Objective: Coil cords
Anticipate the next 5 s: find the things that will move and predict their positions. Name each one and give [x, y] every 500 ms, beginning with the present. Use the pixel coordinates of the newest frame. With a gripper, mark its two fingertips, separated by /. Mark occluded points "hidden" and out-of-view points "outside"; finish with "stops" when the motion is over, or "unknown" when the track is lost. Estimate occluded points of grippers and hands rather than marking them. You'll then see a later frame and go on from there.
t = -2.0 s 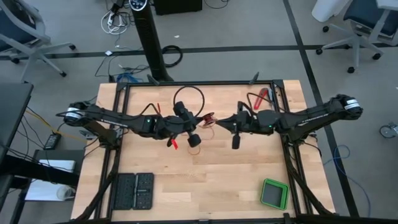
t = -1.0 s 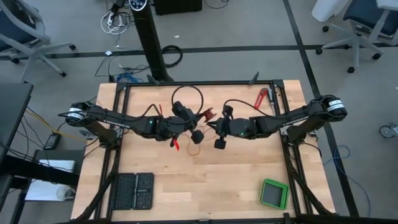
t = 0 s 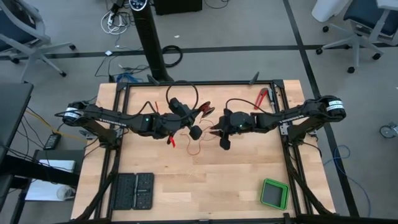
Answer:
red wire spool: [206, 110] [206, 110] [206, 111] [202, 115] [200, 114] [205, 113] [211, 115] [214, 115] [215, 116] [215, 118] [207, 119]
thin red wire: [199, 138] [199, 137] [201, 135] [206, 130] [206, 130] [201, 136] [198, 139] stops
robot's left gripper: [200, 110]/[201, 110] [200, 110]/[201, 110] [200, 110]/[200, 110] [197, 116]/[197, 116] [194, 113]/[194, 113] [200, 115]/[200, 115] [207, 120]/[207, 120] [209, 115]/[209, 115] [210, 117]/[210, 117] [209, 119]/[209, 119] [201, 119]/[201, 119]
robot's right gripper: [211, 133]/[211, 130] [209, 134]/[209, 130] [210, 129]/[210, 129] [223, 113]/[223, 113] [222, 114]/[222, 114] [206, 123]/[206, 123] [200, 128]/[200, 128] [203, 124]/[203, 124] [209, 123]/[209, 122] [215, 125]/[216, 120] [212, 129]/[213, 124]

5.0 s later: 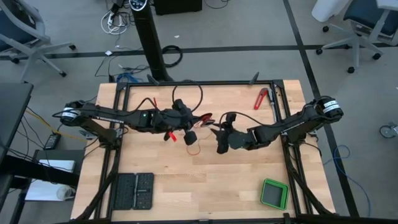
red wire spool: [207, 119] [208, 119] [211, 121] [214, 123] [214, 123] [213, 122] [211, 122] [208, 121] [215, 116] stops
robot's left gripper: [201, 119]/[201, 119] [200, 118]/[200, 118] [206, 120]/[206, 120] [208, 122]/[208, 122] [208, 121]/[208, 121] [208, 122]/[208, 122] [200, 121]/[200, 121] [202, 119]/[202, 119] [208, 114]/[208, 114] stops
robot's right gripper: [212, 129]/[213, 124] [207, 133]/[208, 129] [209, 129]/[210, 125] [208, 130]/[208, 126] [208, 127]/[209, 123] [209, 125]/[209, 125] [221, 118]/[221, 118] [222, 120]/[222, 120] [212, 127]/[212, 127] [209, 126]/[209, 125] [214, 124]/[215, 120]

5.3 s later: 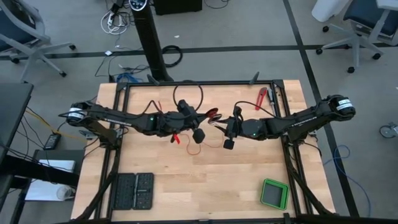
red wire spool: [213, 116] [212, 115] [210, 114] [210, 117] [209, 120] [207, 121] [208, 119] [209, 114] [208, 114] [211, 112] [214, 115]
thin red wire: [205, 139] [205, 139] [205, 139] [205, 138] [206, 137] [206, 135] [206, 133] [206, 129] stops
robot's left gripper: [208, 115]/[208, 115] [204, 114]/[204, 114] [204, 114]/[204, 114] [203, 115]/[204, 115] [202, 120]/[202, 120] [199, 121]/[199, 121] [204, 120]/[204, 120] [203, 113]/[203, 113] [202, 112]/[202, 112] [205, 110]/[205, 110] [211, 116]/[211, 116]
robot's right gripper: [215, 126]/[216, 122] [216, 127]/[217, 123] [217, 127]/[218, 123] [218, 126]/[219, 123] [224, 118]/[224, 118] [221, 116]/[221, 116] [217, 116]/[217, 116] [214, 119]/[214, 118] [219, 117]/[219, 117] [212, 120]/[212, 120] [206, 127]/[206, 125]

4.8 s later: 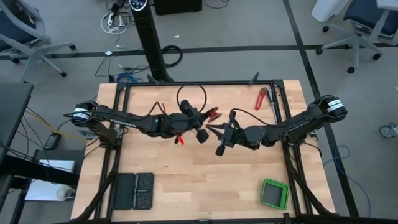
red wire spool: [213, 114] [214, 116] [213, 115] [214, 116] [214, 116] [215, 117] [211, 119] [205, 116] [206, 116] [209, 113] [210, 114]
thin red wire: [206, 128] [205, 128] [205, 128] [206, 129] [206, 129] [207, 130] [210, 129] [214, 125] [214, 127] [210, 133] [210, 135]
robot's left gripper: [210, 114]/[210, 114] [211, 116]/[211, 116] [210, 116]/[210, 116] [211, 116]/[211, 116] [211, 116]/[211, 116] [213, 118]/[213, 118] [208, 117]/[208, 117] [200, 116]/[200, 116] [201, 115]/[201, 115] [205, 114]/[205, 114] [212, 116]/[212, 116]
robot's right gripper: [207, 126]/[207, 125] [207, 129]/[208, 125] [209, 133]/[211, 128] [207, 135]/[208, 131] [207, 134]/[208, 132] [207, 126]/[207, 126] [217, 122]/[218, 122] [225, 111]/[225, 111] [218, 114]/[218, 114] [205, 124]/[206, 124] [204, 126]/[205, 125]

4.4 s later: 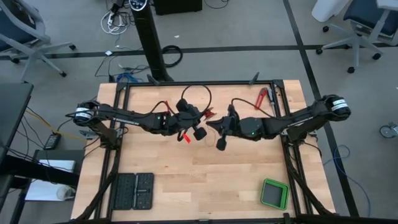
red wire spool: [209, 113] [210, 114] [211, 115] [205, 120] [201, 126] [202, 129] [204, 129] [207, 129] [213, 131] stops
thin red wire: [210, 133] [210, 135] [210, 136] [209, 138] [210, 140] [211, 141] stops
robot's left gripper: [204, 114]/[204, 114] [211, 115]/[211, 115] [212, 117]/[212, 117] [204, 120]/[204, 120] [201, 126]/[201, 126] [200, 128]/[200, 128] [203, 127]/[203, 127] [205, 124]/[205, 126] [201, 120]/[202, 128] [206, 121]/[208, 130] [211, 128]/[211, 128]
robot's right gripper: [207, 123]/[207, 123] [204, 126]/[204, 126] [208, 128]/[209, 126] [213, 130]/[213, 129] [212, 128]/[213, 126] [209, 130]/[209, 125] [207, 127]/[207, 124] [209, 124]/[209, 124] [219, 125]/[219, 125] [217, 127]/[217, 127] [214, 128]/[214, 127]

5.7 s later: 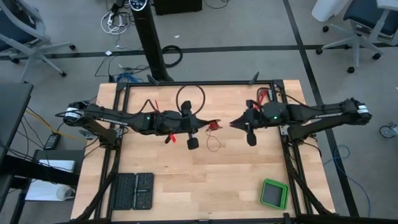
red wire spool: [214, 125] [214, 125] [212, 124] [209, 122] [208, 121] [209, 119] [213, 115] stops
thin red wire: [213, 141] [212, 141] [215, 137] [219, 132] [216, 130] [210, 131] [209, 127] [208, 126] [209, 127] stops
robot's left gripper: [209, 123]/[209, 123] [210, 122]/[210, 122] [210, 122]/[210, 122] [206, 124]/[206, 124] [202, 121]/[202, 121] [202, 117]/[202, 117] [209, 115]/[209, 115] stops
robot's right gripper: [230, 126]/[230, 124] [216, 140]/[216, 136] [211, 142]/[211, 139] [222, 128]/[222, 128] [224, 119]/[224, 119] [214, 121]/[214, 121] [207, 122]/[207, 122] [209, 126]/[210, 125] [211, 129]/[212, 126] [210, 131]/[211, 128] [217, 129]/[218, 126]

